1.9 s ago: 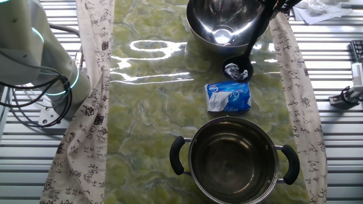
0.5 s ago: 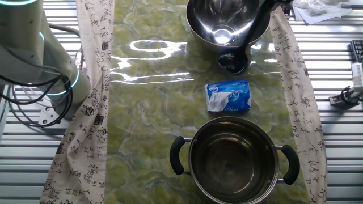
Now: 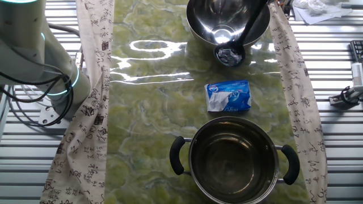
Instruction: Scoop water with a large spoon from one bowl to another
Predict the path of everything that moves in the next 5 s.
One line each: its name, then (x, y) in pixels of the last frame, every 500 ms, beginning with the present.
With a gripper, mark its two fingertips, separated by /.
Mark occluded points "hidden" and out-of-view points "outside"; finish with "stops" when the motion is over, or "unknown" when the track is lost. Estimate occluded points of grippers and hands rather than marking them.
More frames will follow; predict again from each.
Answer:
black ladle: (243, 32) (239, 26) (235, 21) (232, 18) (230, 14) (229, 13) (228, 12) (229, 14) stops
gripper: outside/(266, 2) outside outside outside outside stops

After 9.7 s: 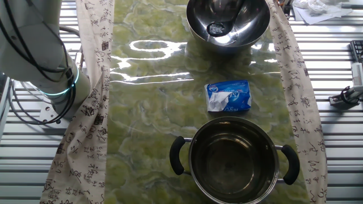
black ladle: (227, 15) (228, 14) (229, 13) (231, 13) (232, 14) (232, 14) (232, 14) (231, 11) (229, 6) stops

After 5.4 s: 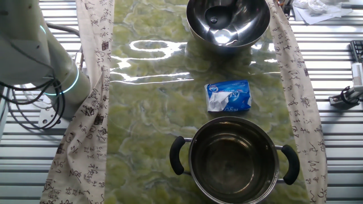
black ladle: (225, 7) (225, 13) (225, 19) (226, 32) (226, 32) (227, 33) (229, 31) (229, 29) (232, 32) (239, 42) (240, 61)
gripper: outside outside outside outside outside outside outside outside outside (248, 7)/(256, 8) (252, 22)/(260, 22)

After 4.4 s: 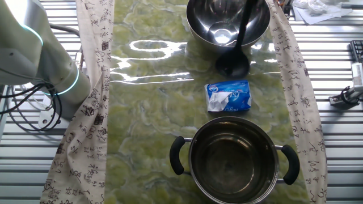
black ladle: (239, 39) (240, 57) (241, 75) (242, 90) (238, 93) (229, 97) (226, 99) (223, 101) (221, 100) stops
gripper: (246, 3)/(254, 4) (252, 17)/(260, 17) (249, 35)/(258, 35) (244, 49)/(252, 49) (238, 56)/(246, 55) (231, 62)/(239, 61) (225, 66)/(234, 66) stops

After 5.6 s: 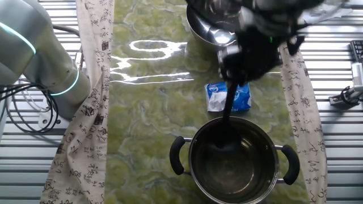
black ladle: (227, 117) (231, 126) (231, 131) (231, 135) (231, 138) (231, 140) (231, 140) (230, 142) (226, 145) (223, 148) (221, 150)
gripper: (231, 85)/(239, 84) (233, 99)/(240, 98) (233, 106)/(240, 105) (232, 110)/(240, 109) (232, 113)/(239, 112) (231, 114)/(238, 114) (230, 116)/(237, 115) (230, 117)/(237, 116) (228, 118)/(236, 118) (222, 124)/(230, 124) (219, 125)/(226, 125)

